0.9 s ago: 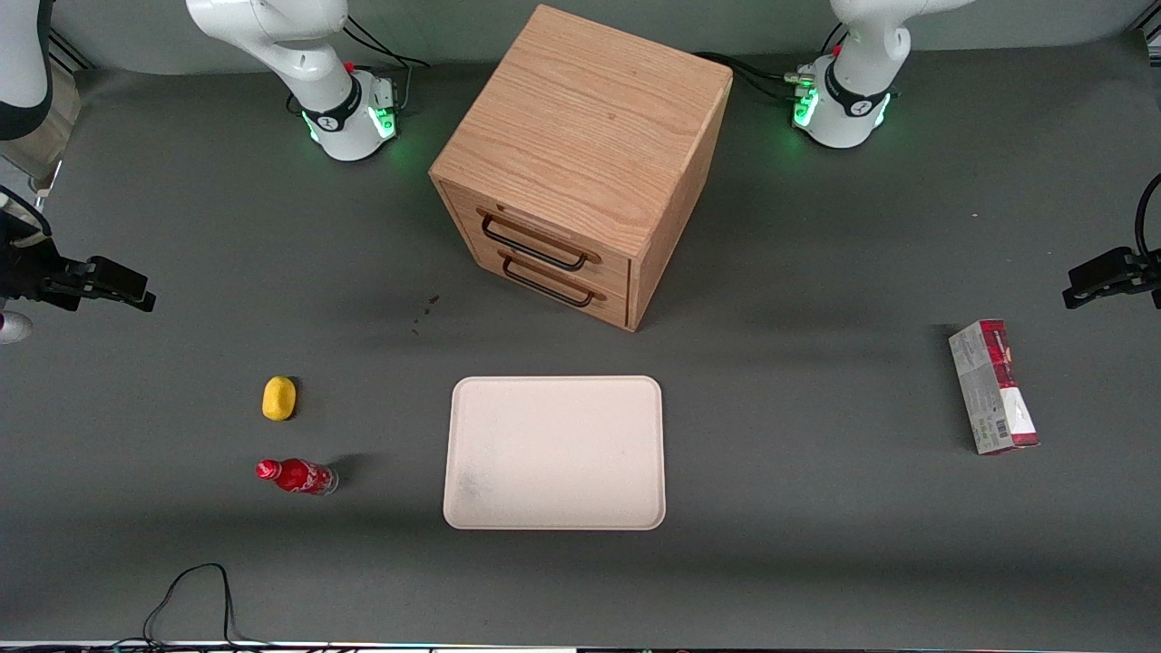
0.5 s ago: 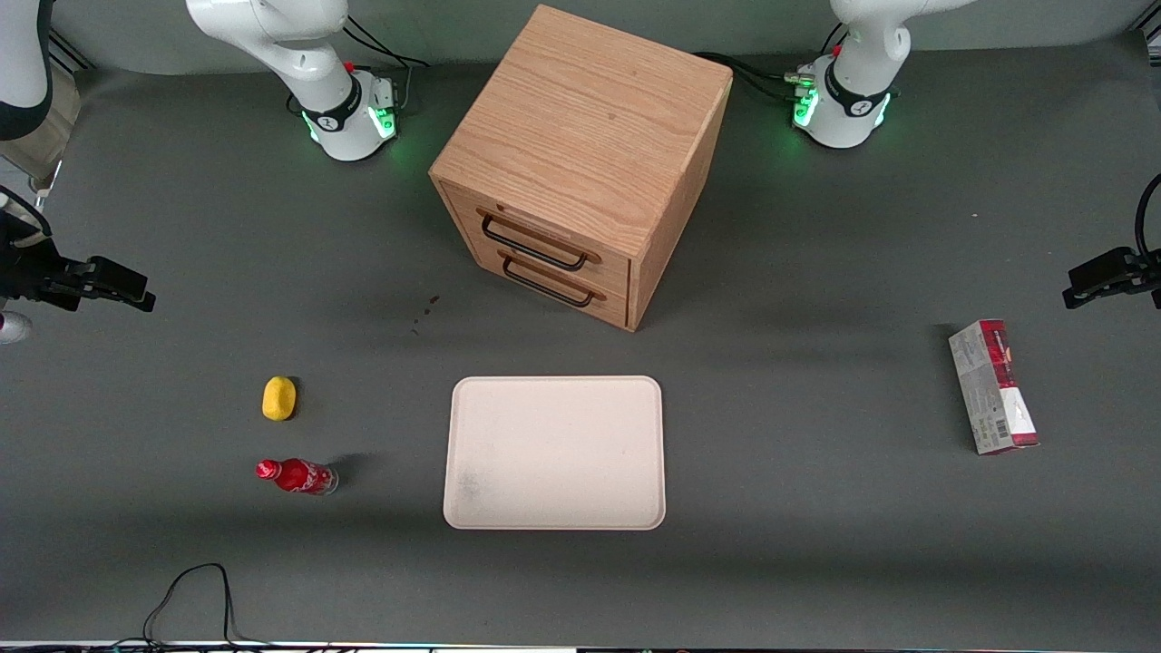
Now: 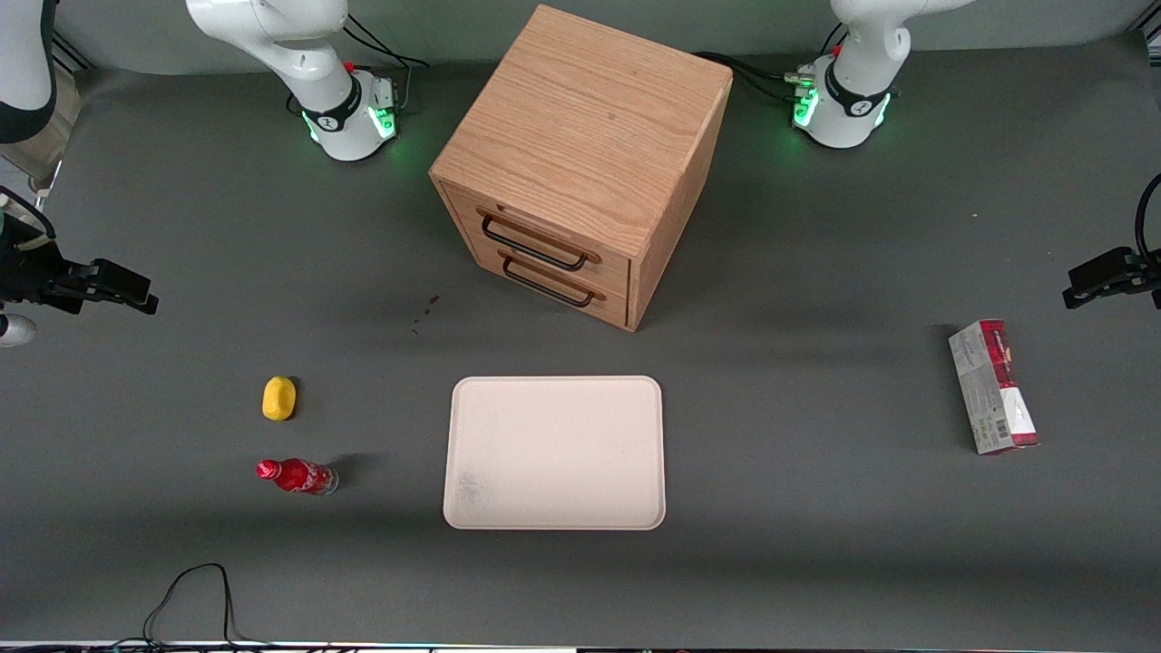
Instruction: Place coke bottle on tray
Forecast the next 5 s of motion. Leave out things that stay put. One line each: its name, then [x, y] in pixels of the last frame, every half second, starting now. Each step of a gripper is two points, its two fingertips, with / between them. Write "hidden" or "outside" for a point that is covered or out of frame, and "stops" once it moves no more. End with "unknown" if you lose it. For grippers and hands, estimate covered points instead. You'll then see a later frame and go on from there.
red coke bottle: [301, 475] [301, 475] [301, 475] [301, 475] [301, 475] [301, 475] [301, 475] [301, 475] [302, 473] [267, 441] [234, 401]
gripper: [84, 307]/[153, 308] [102, 374]/[174, 370] [133, 422]/[203, 417] [174, 449]/[238, 445] [211, 476]/[270, 471] [245, 484]/[299, 480] [252, 478]/[305, 474] [261, 477]/[298, 474] [271, 475]/[289, 473] [226, 444]/[246, 442] [167, 394]/[190, 391]

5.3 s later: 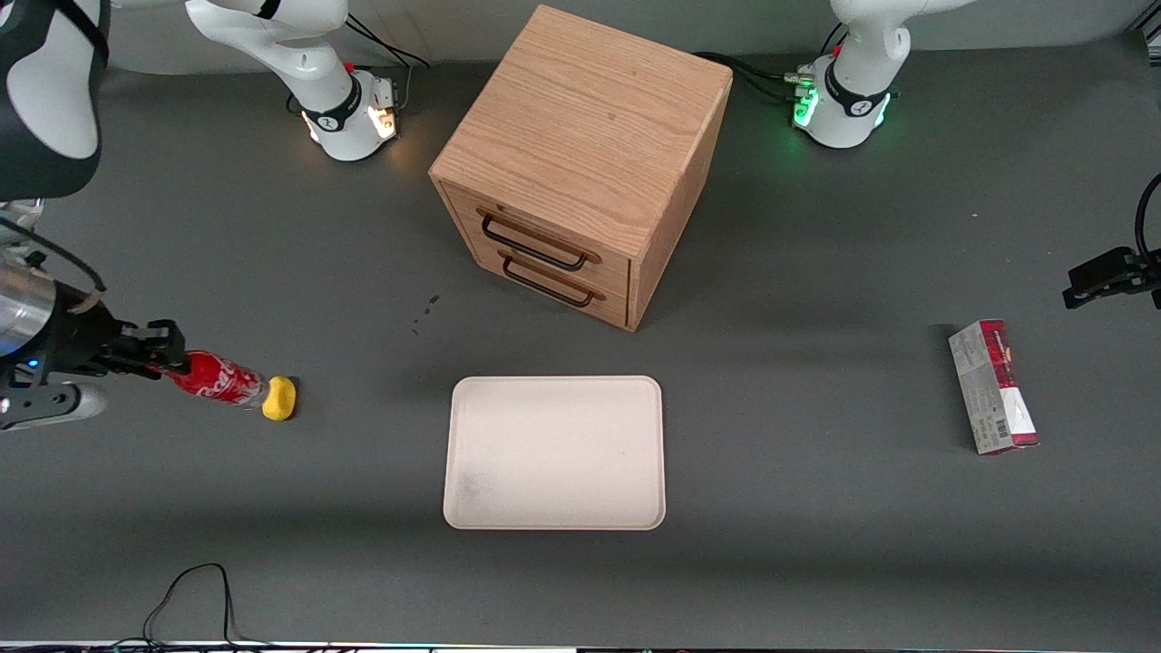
red coke bottle: [214, 377] [337, 365] [416, 416] [449, 454] [460, 464] [465, 468] stops
gripper: [165, 371]/[190, 367] [297, 353]/[322, 347] [388, 405]/[410, 401] [427, 453]/[447, 450] [437, 466]/[456, 463] [439, 471]/[463, 467] [404, 460]/[464, 450] [301, 385]/[372, 379] [158, 340]/[233, 337] [88, 322]/[157, 321] [77, 311]/[146, 309]

